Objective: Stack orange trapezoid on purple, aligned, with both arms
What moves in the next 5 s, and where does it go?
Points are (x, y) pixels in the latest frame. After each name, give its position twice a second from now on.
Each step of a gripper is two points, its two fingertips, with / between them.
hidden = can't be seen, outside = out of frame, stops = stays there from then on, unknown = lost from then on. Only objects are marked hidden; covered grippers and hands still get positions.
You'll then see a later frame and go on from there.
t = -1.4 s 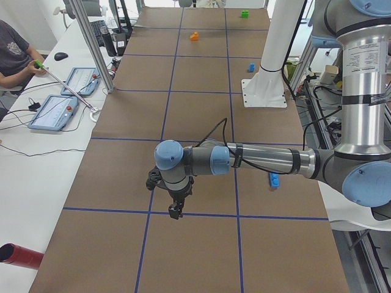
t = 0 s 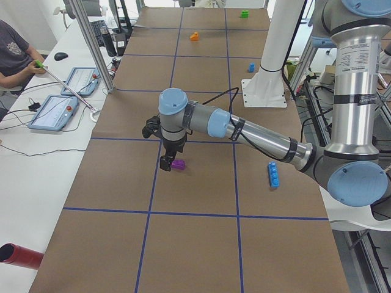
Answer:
purple trapezoid block: (175, 164) (175, 164) (175, 164) (175, 164) (175, 164) (176, 163) (177, 156) (175, 142) (174, 119) (173, 95) (174, 85)
robot's left gripper: (172, 164)/(181, 147) (179, 160)/(184, 145) (179, 165)/(184, 150) (177, 166)/(182, 152) (176, 171)/(181, 158) (176, 173)/(181, 159) (178, 168)/(180, 162) (177, 142)/(179, 137) (174, 100)/(177, 96) (172, 86)/(175, 83) (176, 88)/(179, 85)
robot's right gripper: (193, 7)/(194, 3) (193, 7)/(193, 2) (193, 6)/(193, 2) (193, 7)/(193, 2) (193, 7)/(193, 2) (193, 7)/(193, 2) (193, 7)/(193, 2) (192, 6)/(192, 2) (188, 8)/(190, 4) (187, 12)/(188, 8) (189, 15)/(189, 11)

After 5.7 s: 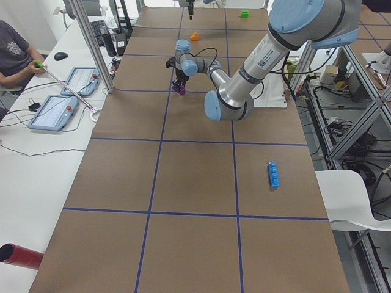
orange trapezoid block: (194, 37) (194, 37) (194, 37) (194, 37) (194, 37) (190, 39) (185, 43) (180, 46) (180, 63) (181, 76) (182, 79)
robot's left gripper: (178, 91)/(183, 87) (175, 89)/(184, 83) (172, 89)/(181, 82) (171, 89)/(180, 82) (170, 89)/(179, 82) (168, 87)/(177, 80) (159, 89)/(169, 82) (150, 115)/(162, 107) (141, 141)/(156, 133) (141, 153)/(157, 144) (141, 154)/(156, 145)
robot's right gripper: (191, 20)/(192, 15) (193, 26)/(193, 21) (193, 33)/(193, 28) (194, 38)/(194, 32) (194, 40)/(194, 34) (194, 39)/(194, 37) (188, 40)/(189, 38) (178, 50)/(180, 48) (179, 66)/(183, 64) (178, 78)/(183, 77) (179, 82)/(184, 80)

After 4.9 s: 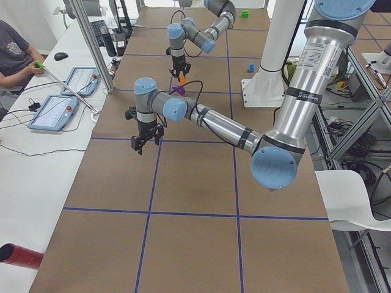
robot's left gripper: (141, 154)/(156, 145) (141, 155)/(157, 146) (142, 157)/(158, 148) (143, 157)/(158, 148) (143, 157)/(158, 148) (143, 157)/(158, 148) (143, 157)/(158, 148) (143, 157)/(158, 148) (142, 156)/(157, 147) (139, 161)/(155, 150) (135, 171)/(152, 160)
robot's right gripper: (180, 82)/(184, 80) (178, 83)/(183, 81) (178, 84)/(182, 82) (177, 85)/(182, 83) (178, 85)/(182, 83) (177, 87)/(181, 85) (177, 87)/(182, 86) (176, 87)/(183, 85) (169, 78)/(181, 74) (174, 52)/(183, 48) (175, 31)/(179, 25)

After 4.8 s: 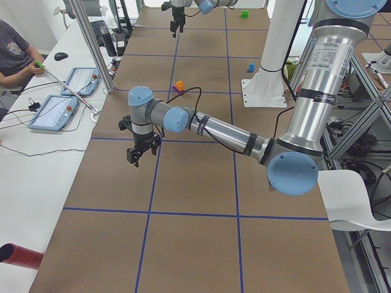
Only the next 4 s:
robot's left gripper: (138, 165)/(154, 154) (132, 183)/(150, 171) (133, 209)/(150, 193) (146, 225)/(161, 207) (154, 218)/(165, 198) (159, 216)/(169, 196) stops
robot's right gripper: (175, 41)/(182, 36) (178, 21)/(180, 15) (189, 12)/(189, 7) (192, 10)/(192, 5) (194, 10)/(194, 6) (195, 10)/(195, 6) (194, 7)/(195, 2) stops

